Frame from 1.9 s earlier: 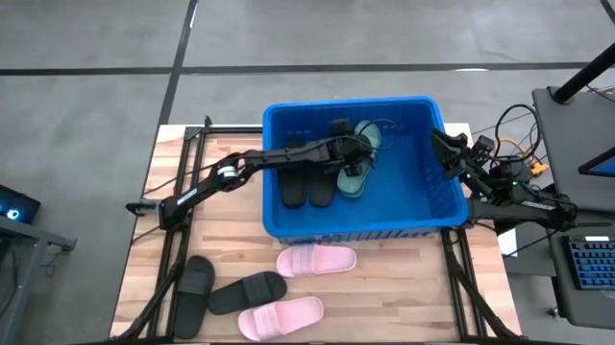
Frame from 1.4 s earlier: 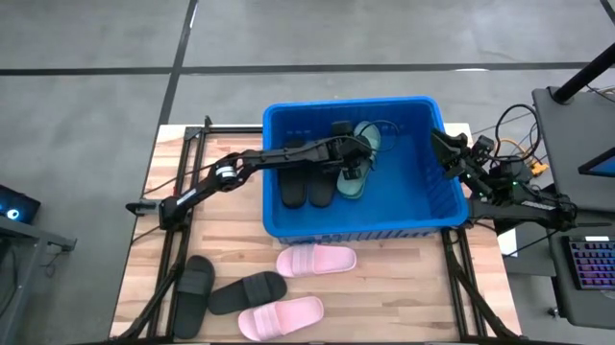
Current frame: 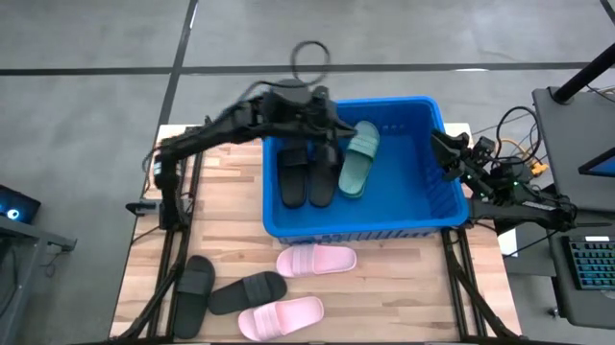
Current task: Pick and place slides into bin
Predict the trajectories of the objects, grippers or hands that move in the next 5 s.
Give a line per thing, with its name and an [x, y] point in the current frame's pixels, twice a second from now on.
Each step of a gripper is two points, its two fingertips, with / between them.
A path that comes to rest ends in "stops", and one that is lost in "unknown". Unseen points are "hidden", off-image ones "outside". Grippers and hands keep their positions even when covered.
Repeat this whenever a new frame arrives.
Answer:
robot's left gripper: [353, 125]/[353, 126] [297, 118]/[297, 118] [242, 137]/[242, 137] [210, 148]/[210, 148] [194, 153]/[194, 153] [193, 152]/[193, 152] [194, 152]/[194, 152] [195, 152]/[195, 152] stops
robot's right gripper: [430, 136]/[431, 130] [429, 137]/[430, 131] [427, 141]/[428, 134] [428, 141]/[428, 134] [410, 148]/[407, 140] [373, 162]/[373, 153] [349, 224]/[350, 216] [342, 260]/[346, 250] [357, 274]/[361, 264] [347, 302]/[354, 295] [327, 290]/[336, 288]

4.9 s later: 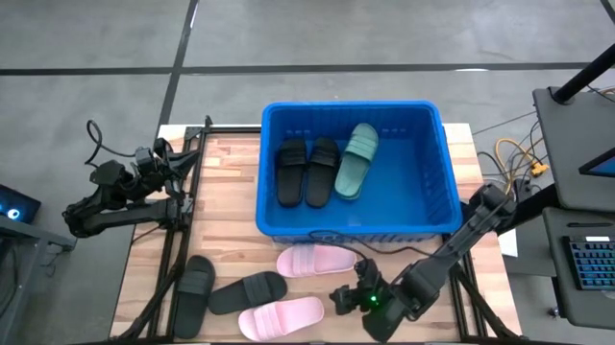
pink slide: [316, 260] [316, 260] [316, 260] [316, 260] [316, 260] [318, 260] [319, 260] [321, 261] [302, 242] [333, 200] [363, 173]
robot's right gripper: [330, 296]/[340, 294] [319, 275]/[328, 273] [313, 275]/[323, 274] [309, 267]/[319, 265] [306, 265]/[314, 263] [309, 267]/[309, 267] [303, 270]/[303, 270] [306, 264]/[307, 264] [291, 247]/[291, 247] [323, 206]/[323, 206] [353, 177]/[354, 177]

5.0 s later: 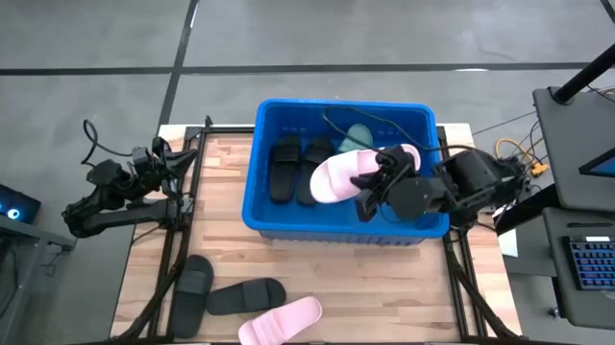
pink slide: [363, 173] [383, 146] [386, 129] [381, 146] [388, 162] [388, 170] [385, 172] [383, 173] stops
robot's left gripper: [196, 150]/[196, 150] [196, 150]/[196, 150] [195, 149]/[195, 149] [191, 144]/[191, 144] [190, 141]/[190, 141] stops
robot's right gripper: [353, 177]/[354, 177] [374, 153]/[374, 152] [383, 135]/[383, 135] [383, 151]/[383, 150] [391, 165]/[391, 164] [386, 177]/[386, 177] [384, 176]/[384, 176] [379, 177]/[379, 177] [381, 170]/[382, 167] [380, 153]/[384, 148] [368, 133]/[374, 129]

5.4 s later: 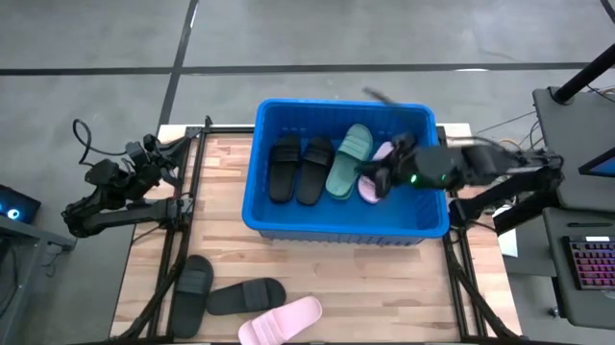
robot's right gripper: [355, 166]/[359, 162] [298, 231]/[304, 223] [281, 273]/[290, 266] [265, 324]/[276, 314] [270, 328]/[283, 316] [272, 332]/[284, 320] [276, 339]/[288, 325] [276, 340]/[288, 327] outside/[285, 333] [274, 343]/[283, 329] [273, 338]/[282, 326]

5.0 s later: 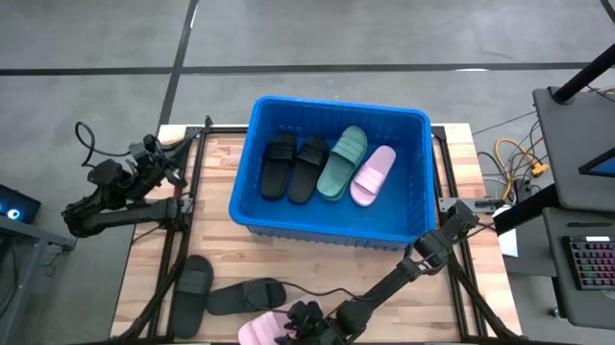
pink slide: [278, 323] [286, 321] [295, 307] [304, 249] [339, 195] [367, 166] [378, 157] [378, 168] [373, 171] stops
robot's right gripper: [273, 338]/[282, 326] [276, 336]/[276, 335] [285, 329]/[285, 329] [293, 283]/[293, 283] [339, 209]/[339, 209] [370, 163]/[370, 163] [381, 166]/[381, 166] [383, 173]/[383, 173] [377, 177]/[377, 177] [374, 179]/[374, 179] [373, 172]/[373, 170]

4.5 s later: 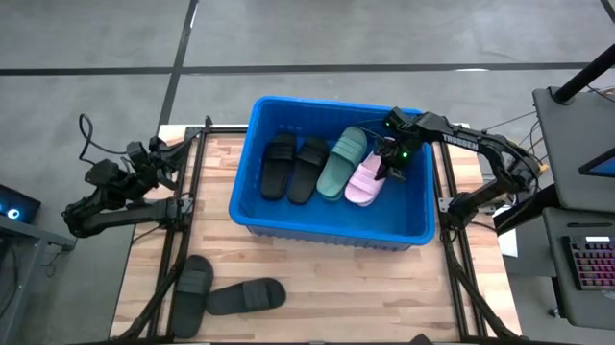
robot's left gripper: [191, 141]/[191, 141] [191, 140]/[191, 140] [191, 140]/[191, 140] [191, 141]/[191, 141] [191, 141]/[191, 141] [191, 140]/[191, 140] [193, 145]/[193, 145] [197, 166]/[195, 170] [205, 190]/[196, 191] [214, 189]/[211, 191] [220, 215]/[221, 218]
robot's right gripper: [374, 179]/[374, 179] [373, 172]/[373, 170] [374, 170]/[375, 165] [375, 163]/[377, 158] [378, 158]/[380, 153] [372, 139]/[376, 135] [350, 130]/[354, 125] [328, 180]/[331, 175] [348, 183]/[351, 180] [381, 183]/[384, 180] [389, 178]/[392, 175]

